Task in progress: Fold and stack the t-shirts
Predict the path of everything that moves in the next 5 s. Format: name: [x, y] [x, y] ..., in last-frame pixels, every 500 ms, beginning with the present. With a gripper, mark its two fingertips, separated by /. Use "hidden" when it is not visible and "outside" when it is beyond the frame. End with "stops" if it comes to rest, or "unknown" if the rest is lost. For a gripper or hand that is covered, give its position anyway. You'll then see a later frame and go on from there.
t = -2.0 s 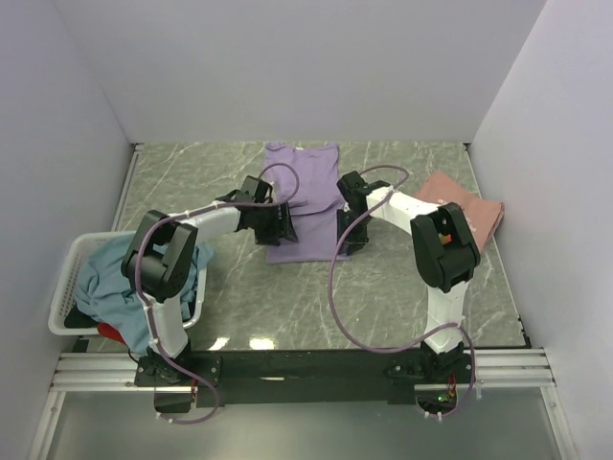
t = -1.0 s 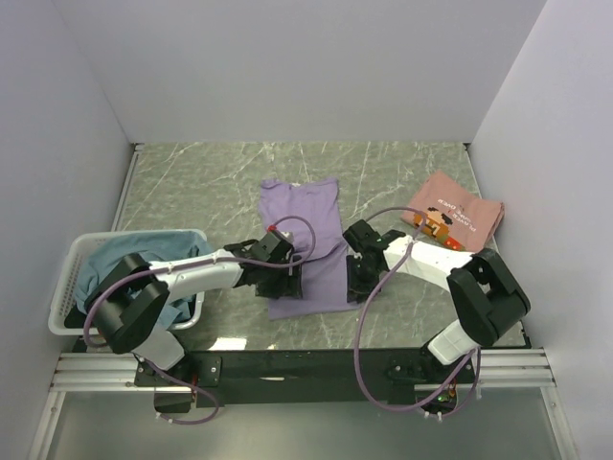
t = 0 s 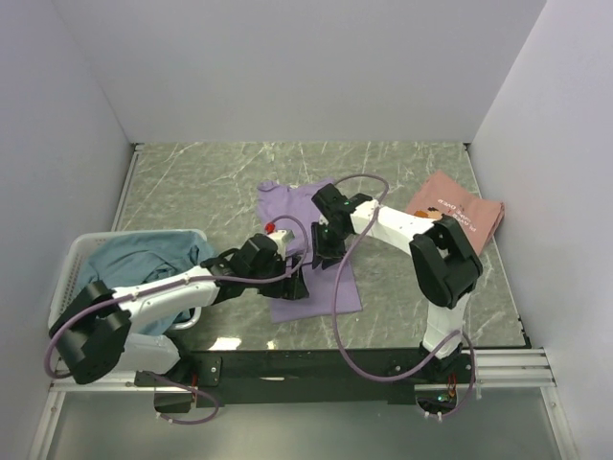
robot's left gripper: [285, 290]/[307, 294] [285, 297]/[306, 301] [281, 300]/[302, 305] [280, 290]/[303, 296] [271, 272]/[295, 276] [257, 301]/[278, 301] [256, 310]/[276, 307] [257, 327]/[274, 325] [264, 325]/[271, 324] [268, 322]/[268, 322] [264, 320]/[264, 320]
robot's right gripper: [313, 268]/[322, 268] [305, 266]/[314, 267] [295, 244]/[304, 244] [315, 216]/[324, 218] [356, 271]/[366, 273] [348, 307]/[358, 307] [352, 314]/[360, 314] stops

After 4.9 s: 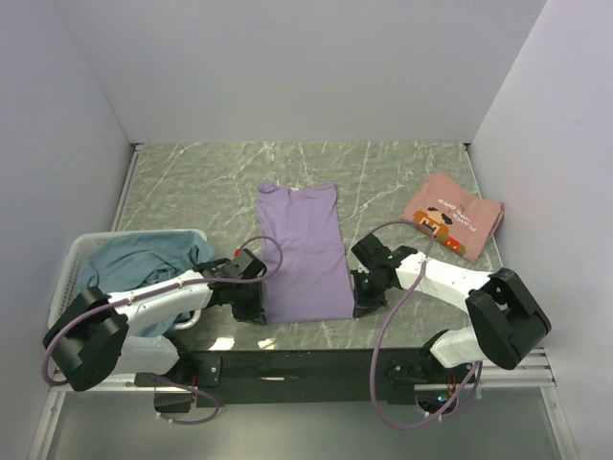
purple t-shirt: [304, 255] [305, 258] [306, 257] [306, 245] [309, 237] [310, 230] [308, 227] stops
robot's left gripper: [264, 320]/[264, 320] [263, 320]/[263, 320] [264, 311]/[264, 311] [261, 271]/[261, 271] [262, 242]/[262, 242] [263, 221]/[263, 221] [261, 210]/[261, 210] [258, 206]/[258, 206] [237, 209]/[255, 197] [251, 219]/[270, 208] [260, 233]/[275, 225]
robot's right gripper: [356, 315]/[356, 315] [360, 316]/[360, 316] [365, 304]/[365, 304] [364, 262]/[364, 262] [358, 223]/[358, 223] [350, 194]/[350, 194] [344, 182]/[344, 182] [341, 185]/[341, 185] [325, 179]/[343, 181] [336, 197]/[357, 200] [340, 204]/[361, 207]

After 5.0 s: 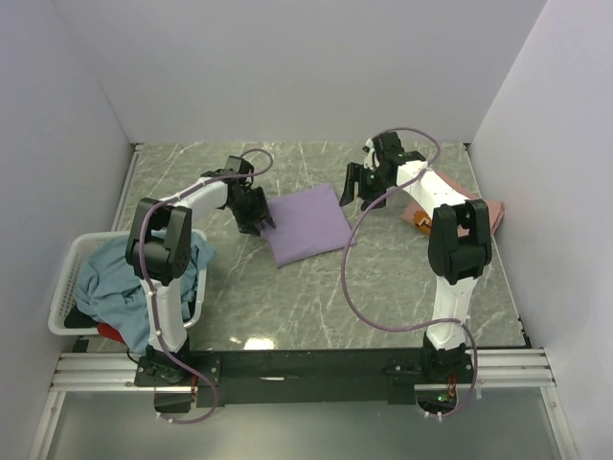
purple t-shirt: [306, 224] [306, 225] [306, 226] [305, 226] [305, 227] [307, 228] [350, 221] [388, 205] [416, 189] [428, 191] [433, 192]
robot's left gripper: [261, 233]/[275, 226] [270, 236]/[270, 236] [269, 239]/[270, 238] [270, 239]/[270, 239] [270, 239]/[271, 239] [267, 240]/[275, 236] [263, 240]/[271, 236] [263, 245]/[271, 241] [264, 248]/[271, 244] [264, 250]/[272, 246] [264, 253]/[271, 250]
robot's right gripper: [340, 204]/[361, 208] [337, 207]/[357, 211] [335, 212]/[351, 217] [331, 211]/[345, 214] [316, 220]/[328, 222] [326, 223]/[327, 224] [371, 215]/[372, 215] [409, 191]/[410, 192] [426, 156]/[428, 157] [440, 181]/[442, 181] [445, 174]/[447, 175]

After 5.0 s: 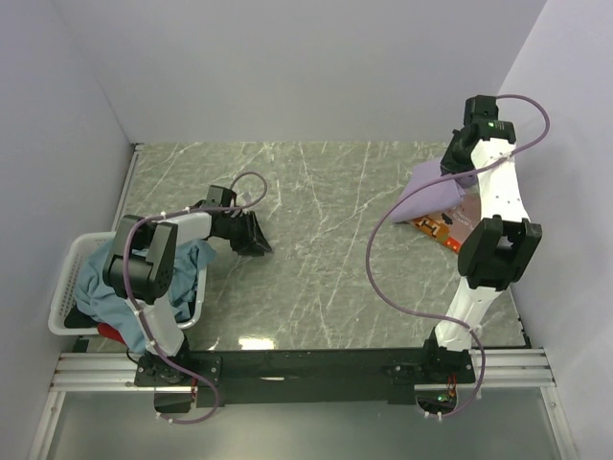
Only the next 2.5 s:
purple t-shirt: [433, 192] [439, 197] [445, 205] [455, 216] stops
robot's left gripper: [264, 253]/[271, 250] [263, 256]/[271, 252] [261, 258]/[269, 254] [257, 231]/[269, 226] [247, 206]/[263, 199] [216, 203]/[243, 189]
robot's right gripper: [445, 174]/[447, 175] [457, 183]/[458, 184] [470, 199]/[471, 200] [478, 204]/[505, 219] [437, 203]/[465, 218] [377, 217]/[404, 224]

